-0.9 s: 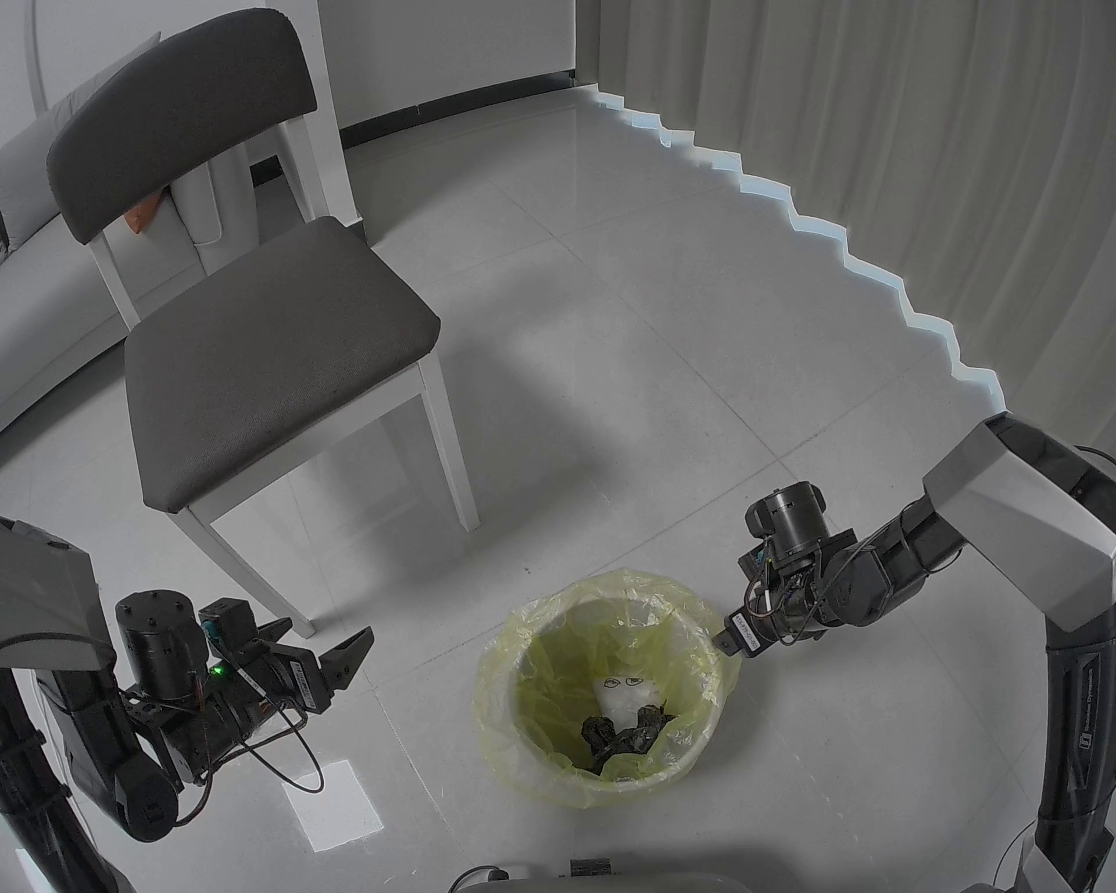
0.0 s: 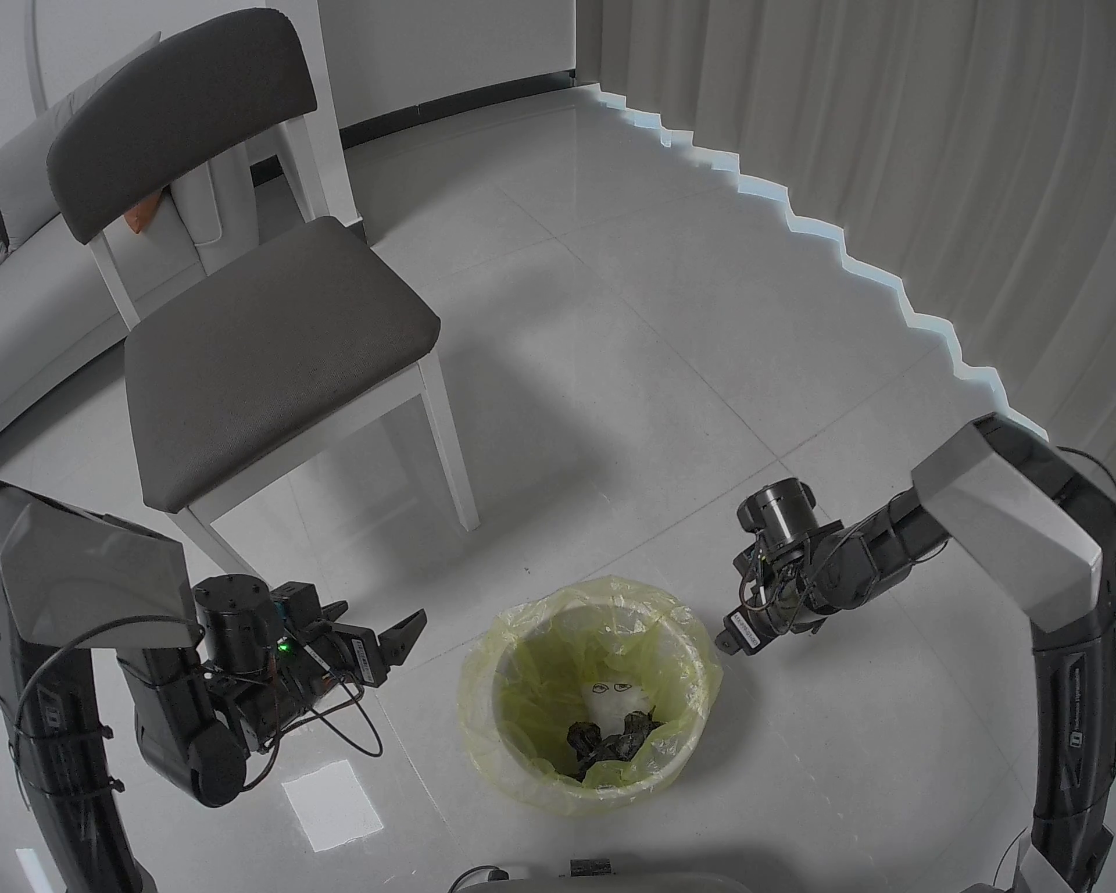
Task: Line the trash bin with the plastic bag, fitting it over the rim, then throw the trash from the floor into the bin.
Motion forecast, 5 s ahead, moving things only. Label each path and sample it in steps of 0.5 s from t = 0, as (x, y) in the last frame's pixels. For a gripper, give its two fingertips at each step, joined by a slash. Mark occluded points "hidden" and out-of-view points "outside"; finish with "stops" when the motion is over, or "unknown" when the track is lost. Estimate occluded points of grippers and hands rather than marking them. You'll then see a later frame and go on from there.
robot's left gripper: (349, 610)/(425, 622) (417, 610)/(487, 625) (457, 608)/(526, 622) (455, 625)/(520, 636) (445, 613)/(510, 622) (395, 626)/(460, 635) (405, 696)/(468, 725) (431, 702)/(495, 732) (439, 638)/(505, 661) (397, 622)/(463, 630) (348, 569)/(415, 573)
robot's right gripper: (722, 642)/(783, 597) (754, 609)/(823, 556) (757, 611)/(827, 556) (760, 619)/(830, 561) (758, 618)/(828, 560) (759, 614)/(831, 555) (766, 638)/(837, 572) (761, 644)/(832, 575) (757, 633)/(828, 565) (766, 629)/(837, 563) (825, 559)/(904, 510)

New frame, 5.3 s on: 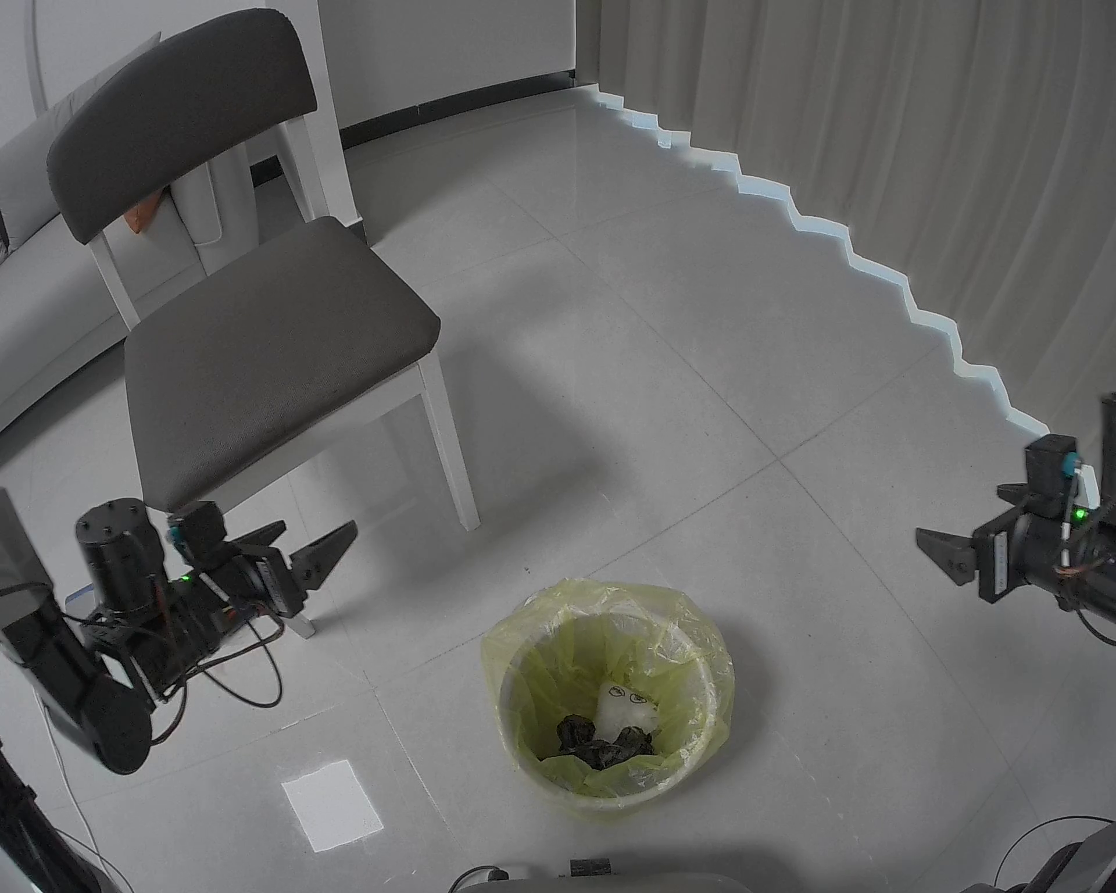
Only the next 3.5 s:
robot's left gripper: (287, 532)/(356, 537) (151, 548)/(210, 558) (111, 682)/(165, 720) (71, 749)/(143, 819) (47, 748)/(119, 776) (51, 751)/(124, 779) (51, 749)/(129, 783) (59, 748)/(140, 791)
robot's right gripper: (921, 533)/(1000, 493) (1069, 594)/outside (1101, 694)/outside (1084, 730)/outside (1083, 717)/outside (1070, 730)/outside (1062, 738)/outside (1058, 742)/(1115, 708)

